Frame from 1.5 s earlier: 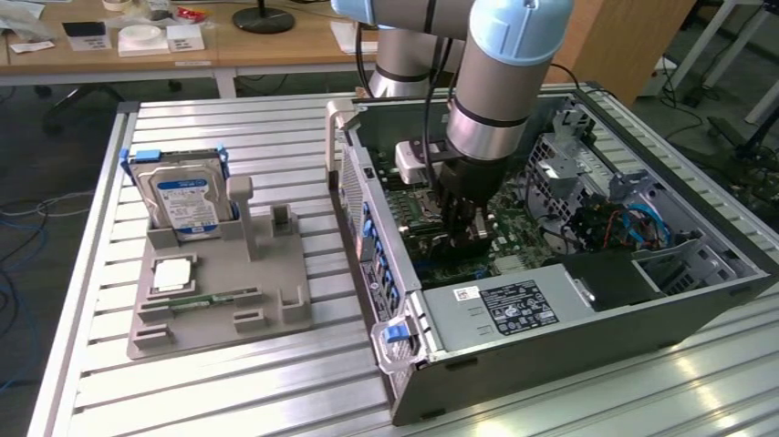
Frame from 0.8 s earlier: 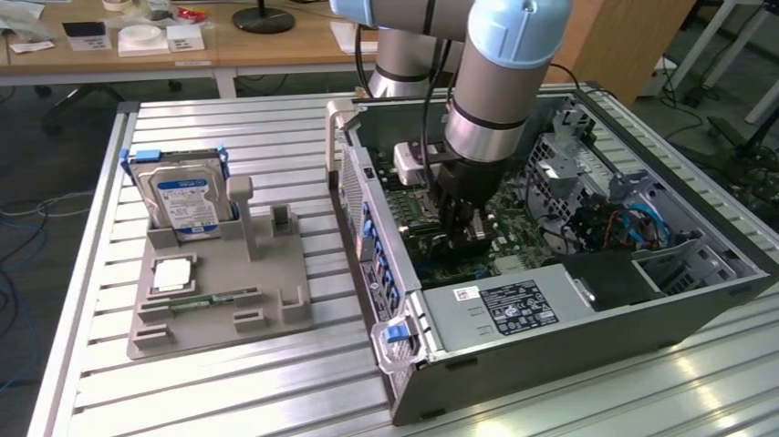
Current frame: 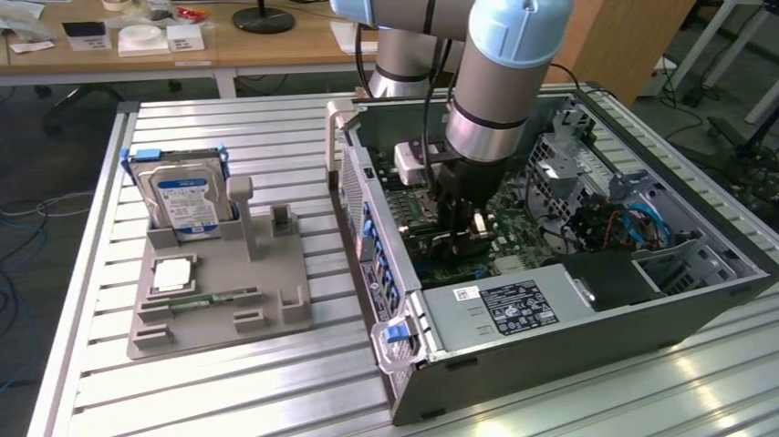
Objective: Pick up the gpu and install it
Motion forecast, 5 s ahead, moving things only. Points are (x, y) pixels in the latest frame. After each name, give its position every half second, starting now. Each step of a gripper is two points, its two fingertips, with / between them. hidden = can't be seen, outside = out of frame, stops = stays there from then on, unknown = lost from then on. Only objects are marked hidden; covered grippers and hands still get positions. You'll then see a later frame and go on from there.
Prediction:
gripper: (442, 231)/(452, 255) (442, 230)/(452, 254) (444, 225)/(454, 248) (446, 217)/(457, 241) (449, 209)/(460, 233) (451, 202)/(462, 226) (453, 196)/(464, 220) (455, 189)/(467, 214) stops

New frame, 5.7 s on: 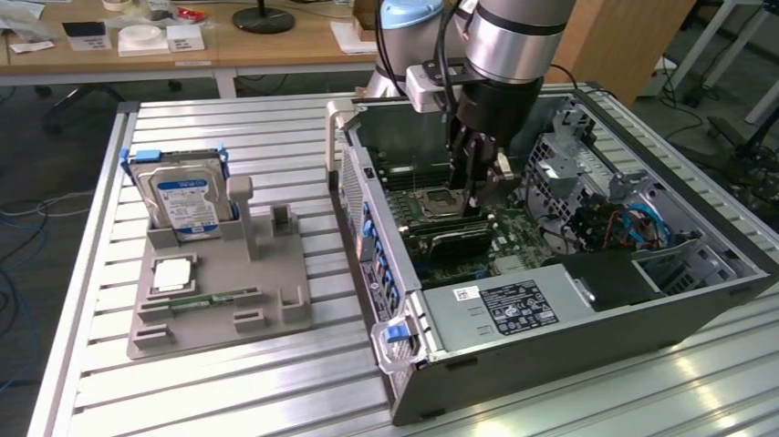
gripper: (455, 188)/(467, 212) (455, 188)/(467, 212) (455, 188)/(467, 212) (458, 196)/(463, 205) (461, 200)/(461, 201) stops

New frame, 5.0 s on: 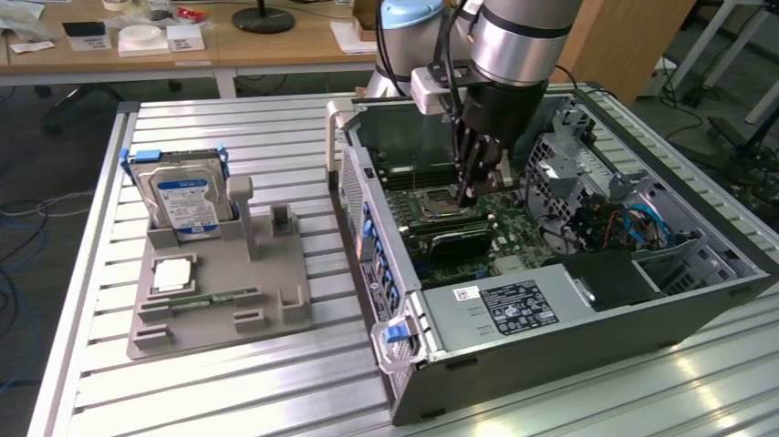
gripper: (464, 202)/(464, 202) (463, 204)/(464, 204) (463, 203)/(463, 204) (462, 204)/(462, 204) (460, 209)/(460, 209) (460, 210)/(460, 210) (459, 211)/(459, 211) (458, 214)/(458, 214) stops

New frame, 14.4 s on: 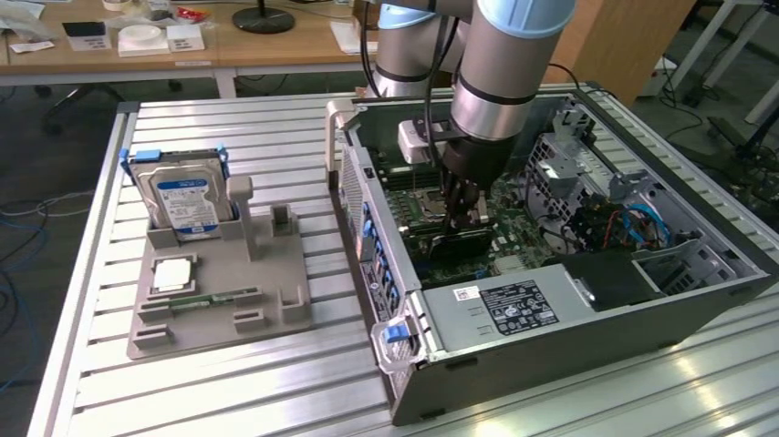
gripper: (449, 230)/(450, 230) (449, 230)/(450, 230) (449, 229)/(450, 230) (450, 227)/(451, 227) (452, 223)/(452, 223) (453, 218)/(453, 219) (455, 214)/(455, 215) (456, 211)/(456, 211) (457, 207)/(457, 208) stops

